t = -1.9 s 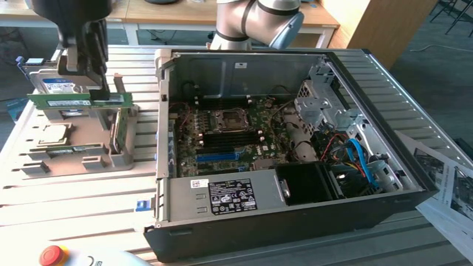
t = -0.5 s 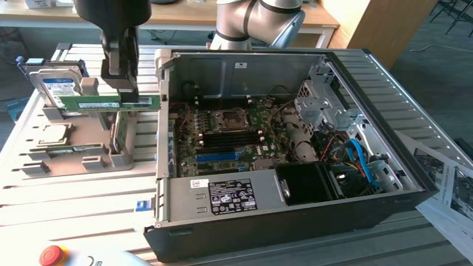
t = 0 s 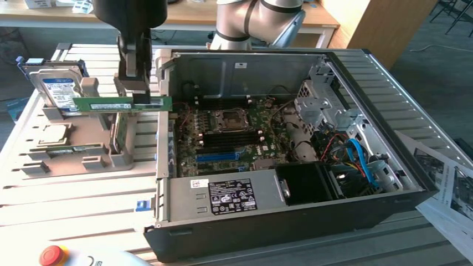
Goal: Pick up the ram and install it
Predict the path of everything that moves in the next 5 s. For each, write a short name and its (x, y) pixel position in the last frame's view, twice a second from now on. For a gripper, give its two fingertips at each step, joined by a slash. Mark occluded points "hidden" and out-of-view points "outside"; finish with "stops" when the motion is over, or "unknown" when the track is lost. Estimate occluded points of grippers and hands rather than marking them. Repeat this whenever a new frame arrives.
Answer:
green RAM stick: (123, 104) (132, 105) (143, 106) (151, 107) (159, 108) (167, 108) (174, 109) (175, 109) (176, 109) stops
gripper: (140, 102)/(140, 103) (150, 103)/(150, 104) (160, 104)/(160, 105) (172, 106)/(172, 107) (183, 107)/(183, 108) (190, 107)/(190, 108) (191, 107)/(191, 108) (192, 107)/(192, 108) (194, 107)/(194, 108) stops

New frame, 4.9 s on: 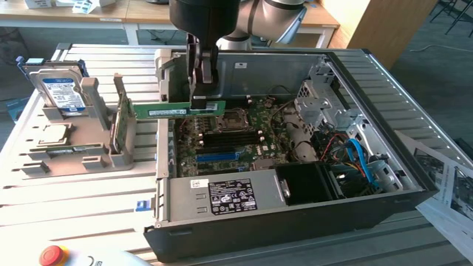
green RAM stick: (180, 109) (181, 110) (183, 110) (190, 110) (198, 111) (209, 112) (215, 112) (218, 112) (221, 112) (223, 112) (226, 109)
gripper: (196, 107)/(196, 108) (196, 107)/(196, 108) (200, 108)/(200, 109) (206, 108)/(206, 109) (213, 109)/(213, 110) (224, 110)/(224, 111) (233, 110)/(233, 111) (238, 110)/(239, 111) (240, 109)/(240, 110) stops

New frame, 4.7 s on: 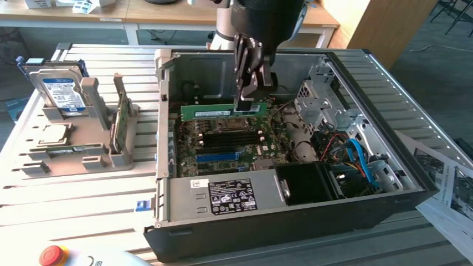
green RAM stick: (225, 112) (227, 107) (229, 103) (231, 99) (233, 94) (235, 90) (237, 86) (238, 83) stops
gripper: (240, 109)/(240, 110) (242, 105)/(242, 106) (244, 100)/(244, 101) (246, 96)/(246, 97) (248, 91)/(248, 92) (250, 87)/(250, 88) (251, 83)/(251, 84) (252, 80)/(252, 80) stops

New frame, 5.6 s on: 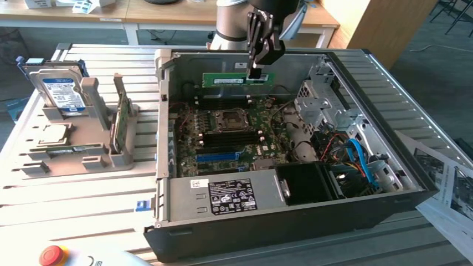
green RAM stick: (238, 80) (238, 80) (238, 80) (238, 80) (239, 80) (242, 80) (241, 81) (241, 83) (240, 87) (239, 91) (239, 94)
gripper: (252, 77)/(252, 77) (252, 77)/(252, 77) (252, 77)/(252, 77) (252, 77)/(252, 77) (252, 77)/(253, 77) (255, 77)/(255, 77) (255, 77)/(255, 78) (255, 80)/(255, 81) (254, 84)/(254, 84) (253, 88)/(253, 88) (252, 91)/(252, 92)

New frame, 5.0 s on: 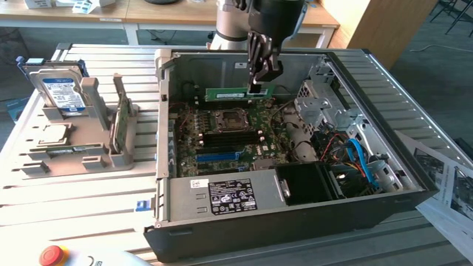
green RAM stick: (239, 94) (238, 98) (238, 101) (237, 104) (236, 108) (235, 111) (235, 114) (234, 117) (233, 119) (232, 122) (232, 125)
gripper: (252, 91)/(252, 92) (251, 95)/(252, 96) (251, 98)/(251, 99) (250, 102)/(250, 102) (249, 105)/(249, 106) (248, 108)/(248, 109) (246, 111)/(247, 112) (245, 115)/(245, 115) (244, 118)/(244, 118) (243, 120)/(243, 121) (242, 123)/(243, 124)

